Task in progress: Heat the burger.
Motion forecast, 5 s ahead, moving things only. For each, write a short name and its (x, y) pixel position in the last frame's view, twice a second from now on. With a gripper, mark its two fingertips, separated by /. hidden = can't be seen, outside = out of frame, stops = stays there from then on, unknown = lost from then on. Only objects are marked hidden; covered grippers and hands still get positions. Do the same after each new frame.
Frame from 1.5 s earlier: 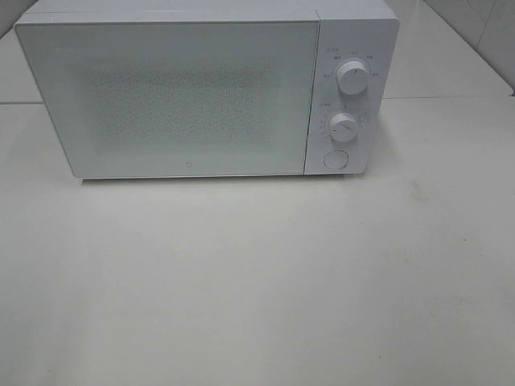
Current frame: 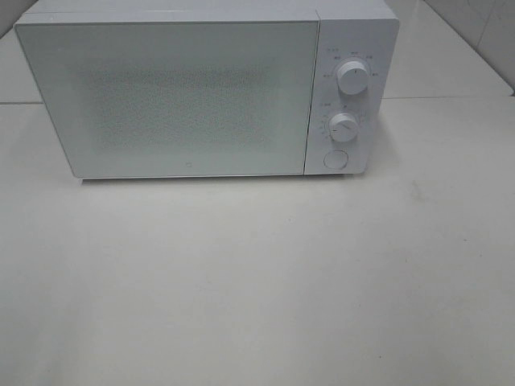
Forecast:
black robot gripper: outside outside (501, 69)/(507, 63) (455, 63)/(471, 58) (422, 96)/(440, 92) (381, 131)/(394, 128) (336, 163)/(343, 161) (324, 172)/(330, 170) (346, 177)/(349, 173) (351, 183)/(353, 178) (352, 194)/(353, 189)

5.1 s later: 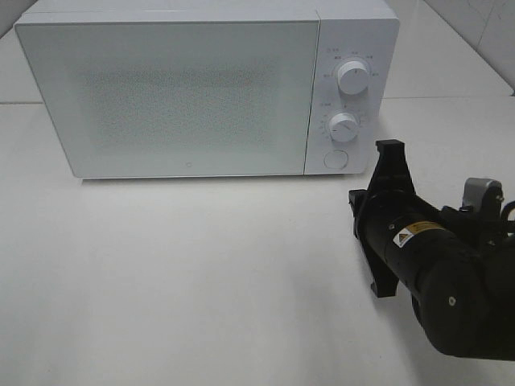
white microwave door: (177, 98) (177, 98) (177, 98) (177, 98) (177, 98) (177, 98) (176, 104) (152, 143) (97, 186) (63, 200) (58, 201)
black robot gripper: (352, 197)/(353, 191) (343, 181)/(345, 175) (334, 168)/(336, 163) (329, 164)/(331, 159) (331, 164)/(332, 159) (332, 163)/(334, 159) (333, 162)/(335, 157) (333, 162)/(335, 157) (333, 161)/(335, 156) (330, 160)/(332, 155) (328, 169)/(331, 163)

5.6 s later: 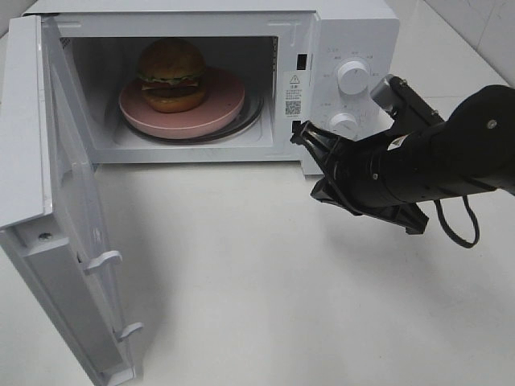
black robot gripper: (312, 195)/(316, 191) (327, 221)/(335, 221) (348, 209)/(362, 197) (358, 203)/(359, 196) (350, 205)/(345, 201) (313, 199)/(309, 194) (260, 184)/(257, 178) (233, 175)/(230, 166) (212, 164)/(209, 146) (204, 159)/(201, 135) (196, 153)/(193, 125)

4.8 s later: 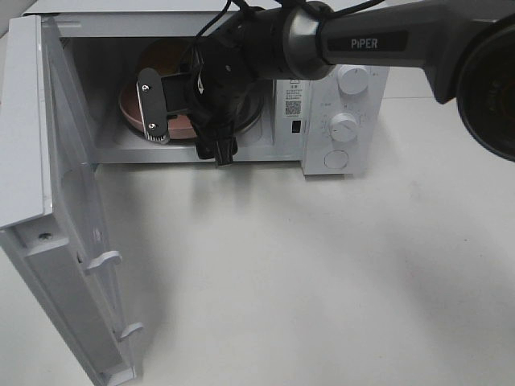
pink plate: (182, 102) (182, 102) (182, 102) (179, 102) (176, 104) (176, 110) (184, 120) (193, 126) (206, 134) (224, 140) (259, 154)
burger: (171, 76) (171, 76) (171, 76) (170, 76) (167, 76) (163, 82) (170, 90) (178, 95) (190, 102) (205, 106) (239, 114)
black robot gripper: (200, 154)/(197, 127) (190, 151)/(188, 123) (182, 145)/(181, 124) (171, 140)/(171, 129) (165, 140)/(165, 132) (167, 147)/(167, 139) (182, 159)/(182, 151) (197, 167)/(197, 159) (218, 179)/(218, 171) (243, 189)/(243, 180) (279, 211)/(278, 200)

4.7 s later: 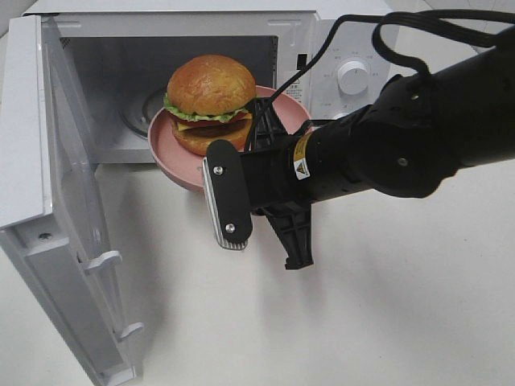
pink plate: (231, 141) (277, 162) (323, 184) (372, 204) (430, 215) (480, 207) (500, 210) (513, 213) hidden hidden (513, 249)
burger: (212, 105) (257, 121) (302, 136) (350, 150) (406, 159) (455, 151) hidden hidden hidden hidden hidden
black robot gripper: (253, 191)/(253, 183) (296, 224)/(295, 211) (339, 257)/(336, 240) (384, 286)/(379, 266) (434, 297)/(430, 276) (469, 281)/(470, 262) (494, 275)/(495, 259) (513, 269)/(513, 256) (513, 266)/(513, 253) (513, 253)/(513, 240) (513, 251)/(513, 239)

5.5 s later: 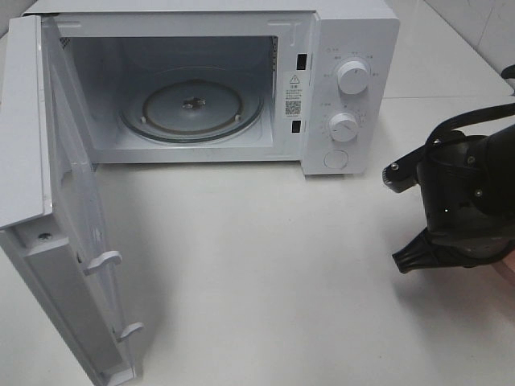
pink plate: (513, 257) (513, 269) (513, 281) (513, 292) stops
black robot gripper: (492, 254)/(497, 243) (486, 266)/(492, 255) (480, 278)/(486, 268) (470, 289)/(481, 271) (454, 291)/(476, 254) outside outside outside outside outside outside

